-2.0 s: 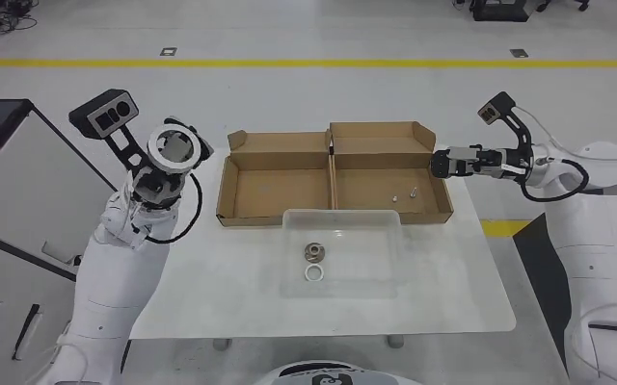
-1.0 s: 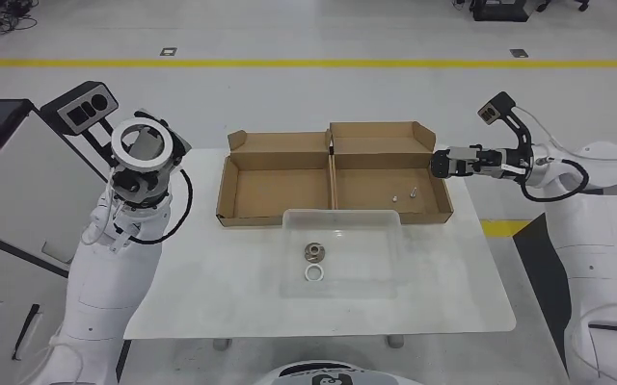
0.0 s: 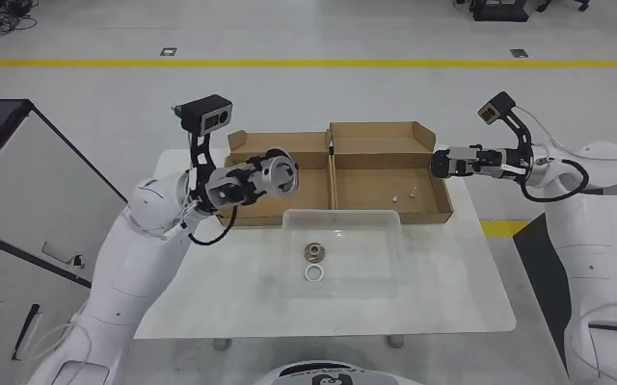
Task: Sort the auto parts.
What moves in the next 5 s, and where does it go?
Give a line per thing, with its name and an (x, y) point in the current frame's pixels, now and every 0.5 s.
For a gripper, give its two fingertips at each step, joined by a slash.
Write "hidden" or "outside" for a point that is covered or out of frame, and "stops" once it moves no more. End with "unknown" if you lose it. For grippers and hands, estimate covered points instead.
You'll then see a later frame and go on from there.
white plastic ring: (282, 176) (339, 187) (339, 194) (334, 188) (316, 182) (305, 191) (298, 192) stops
robot's left gripper: (295, 169)/(294, 170) (346, 183)/(346, 183) (344, 193)/(344, 193) (332, 183)/(332, 183) (314, 173)/(314, 174) (301, 186)/(301, 186) (294, 186)/(295, 187) (289, 182)/(297, 196) (284, 151)/(308, 187) (326, 151)/(341, 188) (338, 172)/(344, 213)

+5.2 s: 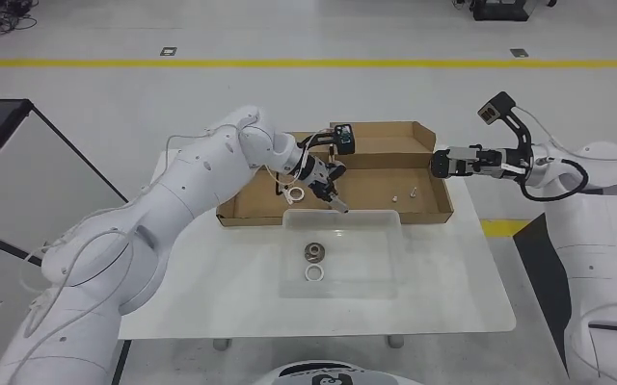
robot's left gripper: (337, 172)/(344, 213) (334, 189)/(339, 235) (324, 213)/(334, 262) (320, 223)/(328, 274) (318, 224)/(329, 274) (316, 229)/(322, 281) (316, 228)/(322, 279) (314, 237)/(318, 267) stops

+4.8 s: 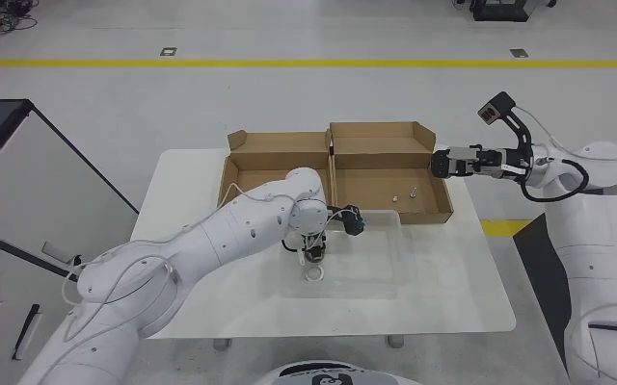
metal flange hub: (314, 252) (314, 252) (314, 252) (314, 252) (315, 250) (318, 244) (325, 234) (314, 219) (303, 204) (293, 188) (283, 169)
robot's left gripper: (314, 238)/(317, 262) (312, 239)/(316, 264) (312, 240)/(317, 264) (311, 238)/(315, 262) (312, 249)/(313, 255) (316, 237)/(317, 243) (324, 229)/(325, 236) (324, 225)/(325, 232) (316, 204)/(319, 210) (288, 185)/(291, 191) (281, 163)/(281, 168)

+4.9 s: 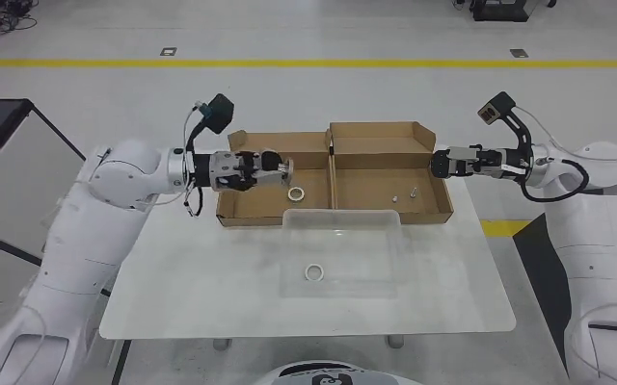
metal flange hub: (286, 172) (270, 157) (258, 146) (224, 135) (170, 122) (184, 133) (203, 153) (158, 149) (135, 144) (132, 146) (121, 146)
robot's left gripper: (283, 168)/(284, 174) (268, 148)/(265, 155) (262, 143)/(257, 150) (237, 136)/(228, 143) (149, 107)/(132, 115) (200, 131)/(188, 139) (211, 146)/(200, 155) (152, 138)/(136, 149) (156, 139)/(142, 150) (205, 163)/(196, 173) (125, 140)/(109, 150)

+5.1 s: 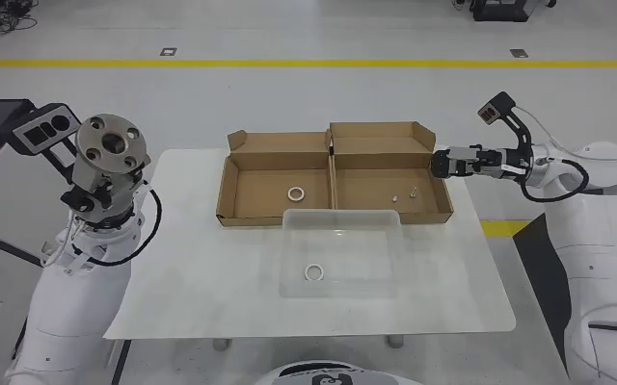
metal flange hub: (112, 143) (112, 143) (119, 146) (198, 165) (277, 183) (301, 186) (306, 184) (293, 180) (284, 183) (278, 190) (274, 194)
robot's left gripper: (116, 138)/(100, 148) (116, 138)/(100, 148) (125, 140)/(108, 151) (204, 165)/(193, 176) (278, 176)/(274, 184) (311, 182)/(312, 188) (301, 180)/(303, 185) (292, 176)/(295, 181) (280, 184)/(282, 190) (276, 189)/(278, 195) (272, 190)/(274, 195)

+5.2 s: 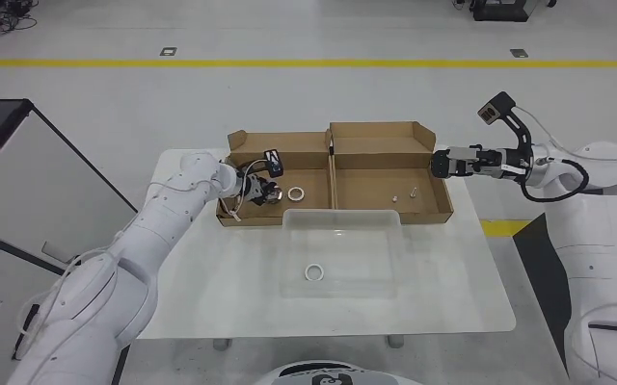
robot's left gripper: (272, 190)/(274, 196) (268, 182)/(275, 202) (269, 153)/(280, 194) (295, 155)/(300, 204) (298, 157)/(304, 206) (318, 189)/(323, 242) (327, 220)/(329, 274) (326, 241)/(327, 272) (322, 249)/(322, 274) (319, 254)/(320, 277) (315, 256)/(316, 277)

